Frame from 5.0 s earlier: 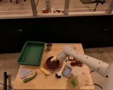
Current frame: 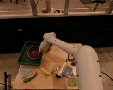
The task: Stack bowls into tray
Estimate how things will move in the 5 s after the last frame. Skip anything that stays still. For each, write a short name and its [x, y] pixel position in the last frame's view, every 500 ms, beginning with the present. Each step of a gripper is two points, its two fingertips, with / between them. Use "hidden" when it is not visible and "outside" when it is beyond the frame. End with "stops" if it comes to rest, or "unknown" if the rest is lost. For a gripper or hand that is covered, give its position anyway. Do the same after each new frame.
dark red ceramic bowl: [35, 53] [34, 52] [33, 52] [32, 52] [31, 52] [30, 52] [30, 52] [30, 52] [30, 52] [29, 52] [28, 53]
robot's right gripper: [40, 54]/[40, 54] [38, 54]/[38, 54] [37, 53]/[37, 53] [37, 53]/[36, 53] [36, 53]/[36, 53] [36, 53]/[36, 53] [36, 53]/[36, 53] [37, 53]/[35, 53] [36, 53]/[35, 53] [35, 53]/[34, 53] [34, 53]/[34, 53]

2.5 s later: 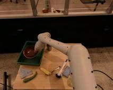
dark red ceramic bowl: [30, 52] [30, 52] [30, 52] [30, 52] [29, 52] [28, 53] [28, 53] [29, 53] [31, 54] stops
robot's right gripper: [36, 53]/[36, 53] [36, 53]/[36, 53] [37, 53]/[35, 53] [36, 53]/[35, 53] [35, 53]/[34, 53] [34, 53]/[34, 53] [35, 54]/[33, 54] [38, 54]/[30, 54] [40, 53]/[30, 54] [40, 53]/[30, 53] [39, 51]/[29, 52]

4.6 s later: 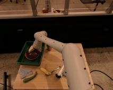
robot's right gripper: [40, 53]/[30, 53] [39, 51]/[29, 52] [39, 50]/[28, 51] [38, 50]/[28, 50] stops

